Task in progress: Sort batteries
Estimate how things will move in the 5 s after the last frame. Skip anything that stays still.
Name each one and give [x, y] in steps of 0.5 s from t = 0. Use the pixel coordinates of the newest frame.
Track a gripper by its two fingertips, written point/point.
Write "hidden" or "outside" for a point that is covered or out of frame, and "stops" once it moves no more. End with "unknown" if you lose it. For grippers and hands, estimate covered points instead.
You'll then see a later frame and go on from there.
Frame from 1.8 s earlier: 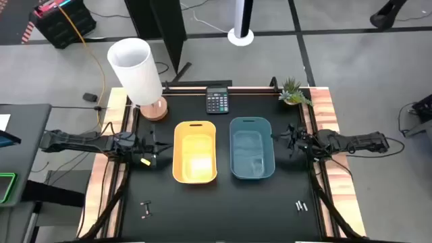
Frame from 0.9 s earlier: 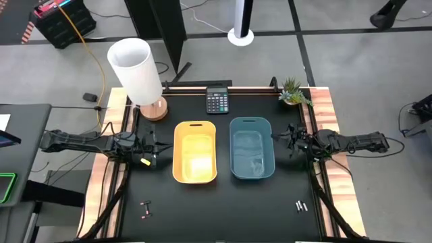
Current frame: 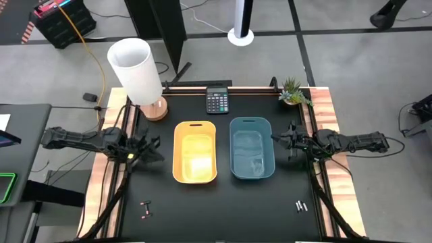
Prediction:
left gripper: [164, 160]/[164, 157] [154, 178]/[158, 174] [143, 196]/[152, 190] [137, 209]/[149, 202] [137, 215]/[150, 208] [138, 219]/[150, 212] [138, 217]/[150, 211] [139, 217]/[149, 210] [141, 217]/[149, 210] stops
right gripper: [271, 136]/[271, 138] [276, 131]/[275, 133] [280, 126]/[280, 128] stops

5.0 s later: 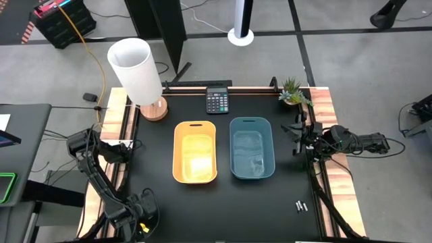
black battery: hidden [141, 181] [140, 177] [139, 170] [137, 165] hidden hidden hidden hidden hidden [136, 159]
left gripper: [144, 216]/[146, 212] [139, 216]/[143, 212] [155, 188]/[157, 184] [179, 149]/[180, 143] [178, 147]/[180, 134] [158, 151]/[160, 138] [157, 161]/[161, 148] [156, 171]/[162, 159] [153, 182]/[162, 171] [149, 194]/[159, 184] [144, 206]/[156, 197]

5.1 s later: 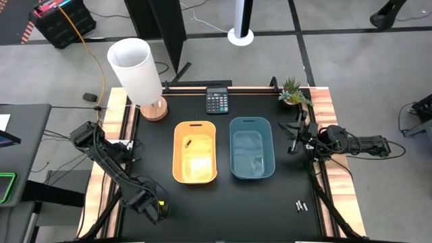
black battery: [188, 144] [188, 144] [188, 144] [188, 144] [188, 144] [188, 144] [188, 144] [188, 144] [196, 143] [205, 142] [205, 142]
left gripper: [143, 208]/[155, 200] [142, 208]/[154, 201] [142, 208]/[152, 203] [144, 208]/[150, 204] [144, 207]/[149, 205] [154, 195]/[158, 193] [171, 174]/[173, 172] [187, 154]/[188, 151] [183, 150]/[185, 143] [179, 146]/[181, 136] [157, 148]/[159, 136]

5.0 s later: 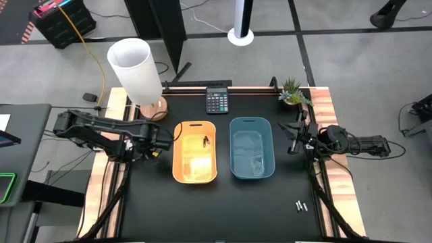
yellow bin: [194, 152] [194, 152] [196, 151] [198, 150] [201, 150] [207, 150] [207, 150] [202, 149] [204, 149] stops
black battery: [207, 140] [207, 140] [202, 140] [196, 141] [193, 141] [198, 141] [198, 142] [196, 141] [199, 140] stops
black battery: [205, 142] [205, 142] [200, 145] [195, 148] [192, 150] [196, 151] [196, 151] [194, 151] [197, 151] stops
left gripper: [157, 148]/[159, 136] [159, 153]/[161, 142] [165, 153]/[167, 144] [172, 154]/[174, 145] [179, 154]/[180, 145] [187, 153]/[188, 145] [177, 153]/[178, 145] [179, 153]/[180, 145] [182, 151]/[184, 143] [167, 150]/[169, 140] [151, 154]/[153, 143]

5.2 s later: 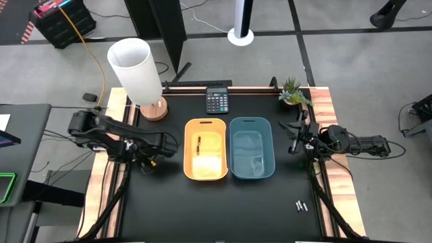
left gripper: [147, 157]/[150, 146] [140, 161]/[143, 150] [138, 163]/[141, 152] [138, 163]/[140, 154] [139, 161]/[140, 156] [150, 160]/[152, 153] [160, 160]/[164, 149] [173, 169]/[180, 159] [180, 173]/[186, 164] [181, 171]/[184, 165] [179, 167]/[181, 164]

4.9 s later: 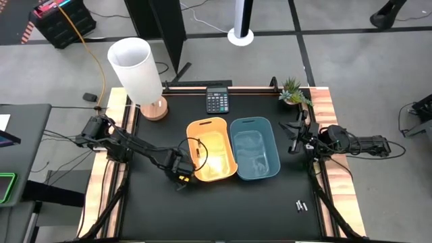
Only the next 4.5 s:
black battery: hidden hidden hidden hidden [206, 146] [205, 141] stops
left gripper: [180, 169]/[182, 165] [176, 162]/[177, 159] [190, 149]/[190, 145] [200, 143]/[201, 135] [193, 145]/[194, 133] [187, 148]/[185, 138] [183, 149]/[178, 141] [181, 150]/[174, 142] stops
right gripper: [279, 122]/[279, 124] [279, 122]/[279, 124] [279, 122]/[279, 124] [278, 124]/[278, 126] [279, 136]/[278, 138] [282, 160]/[283, 162] [286, 184]/[290, 188] [291, 203]/[298, 208] [293, 210]/[302, 215] [292, 209]/[302, 215]

